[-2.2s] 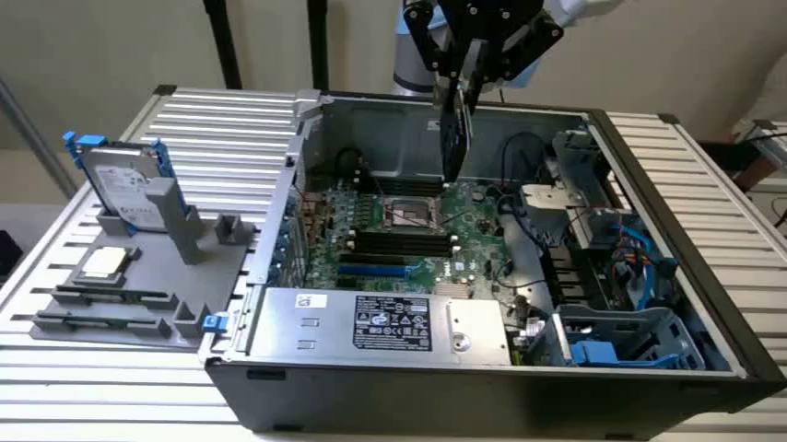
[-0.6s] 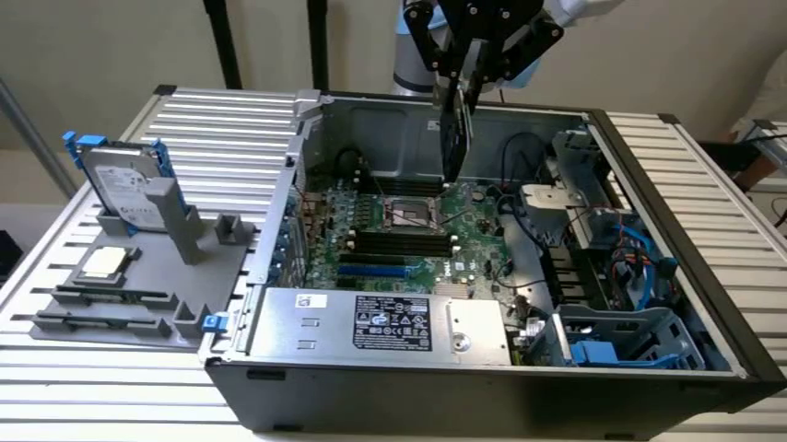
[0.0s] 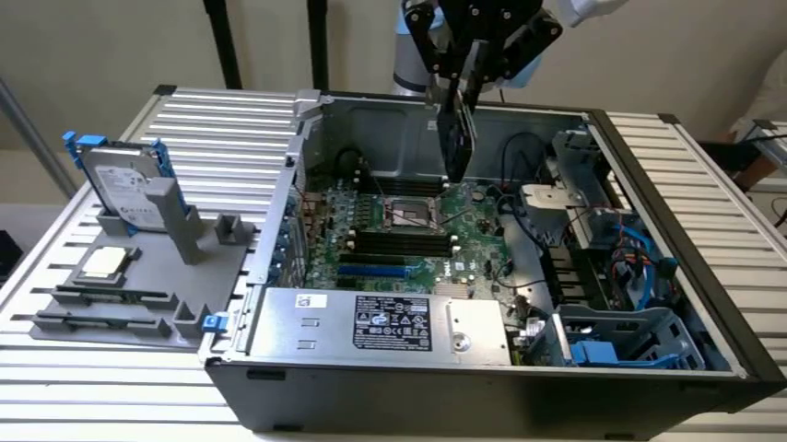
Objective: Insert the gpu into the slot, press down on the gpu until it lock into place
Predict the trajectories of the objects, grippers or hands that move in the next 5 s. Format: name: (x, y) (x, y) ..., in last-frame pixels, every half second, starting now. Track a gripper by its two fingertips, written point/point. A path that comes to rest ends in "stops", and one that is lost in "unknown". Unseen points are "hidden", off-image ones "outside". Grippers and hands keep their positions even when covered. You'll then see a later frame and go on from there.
graphics card: (454, 128) (453, 128) (452, 127) (450, 125) (448, 124) (446, 122) (444, 121) stops

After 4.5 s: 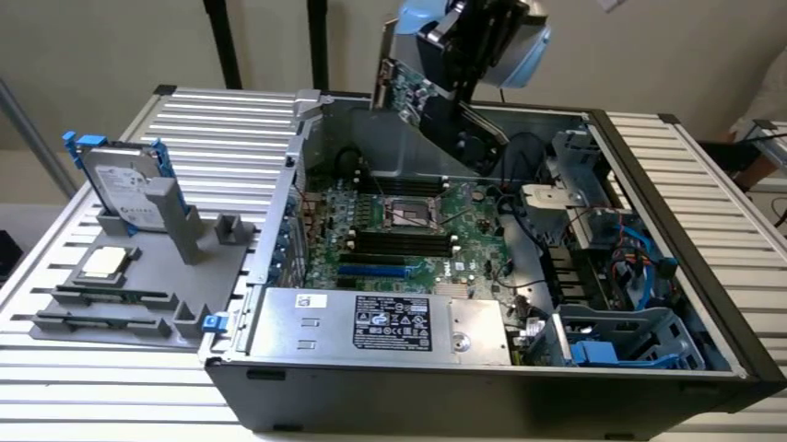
graphics card: (441, 117) (441, 117) (442, 117) (443, 117) (444, 117) (446, 119) (447, 122) (447, 125) (445, 131) (442, 136) (439, 141)
gripper: (454, 107)/(445, 113) (455, 106)/(446, 113) (457, 107)/(449, 115) (458, 108)/(452, 117) (460, 109)/(455, 118) (461, 110)/(458, 119) (463, 111)/(461, 121) (465, 112)/(464, 121) (464, 113)/(464, 123) (462, 116)/(463, 126) (455, 126)/(457, 137)

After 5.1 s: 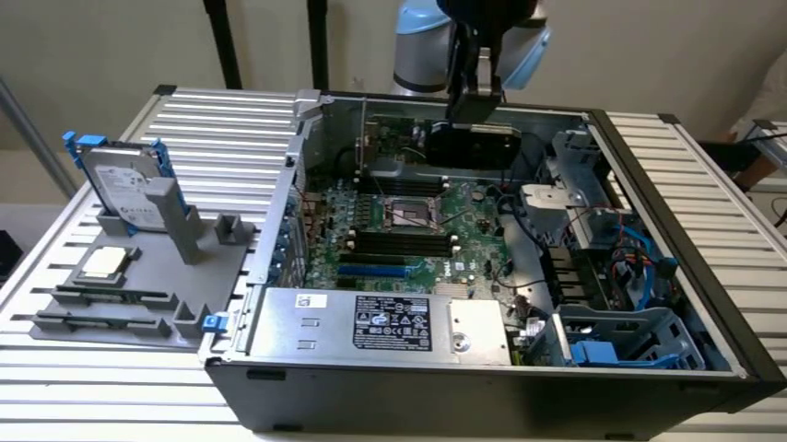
graphics card: (439, 142) (429, 154) (419, 166) (409, 177) (398, 189) (396, 194) (393, 199) (389, 205) (385, 211) (382, 217) (379, 223)
gripper: (453, 129)/(454, 140) (438, 141)/(439, 152) (421, 151)/(421, 163) (414, 162)/(414, 174) (411, 173)/(412, 185) (408, 180)/(408, 192) (406, 187)/(406, 199) (402, 193)/(402, 205) (399, 199)/(399, 211) (396, 205)/(395, 217) (393, 211)/(392, 223)

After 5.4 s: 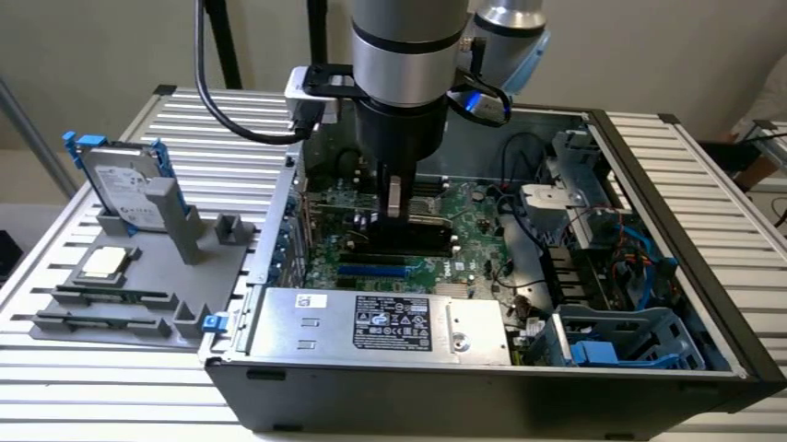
graphics card: (378, 227) (377, 231) (376, 236) (375, 241) (374, 243) stops
gripper: (392, 215)/(391, 227) (391, 221)/(391, 233) (391, 226)/(390, 238) (390, 231)/(390, 243) (389, 234)/(388, 245) stops

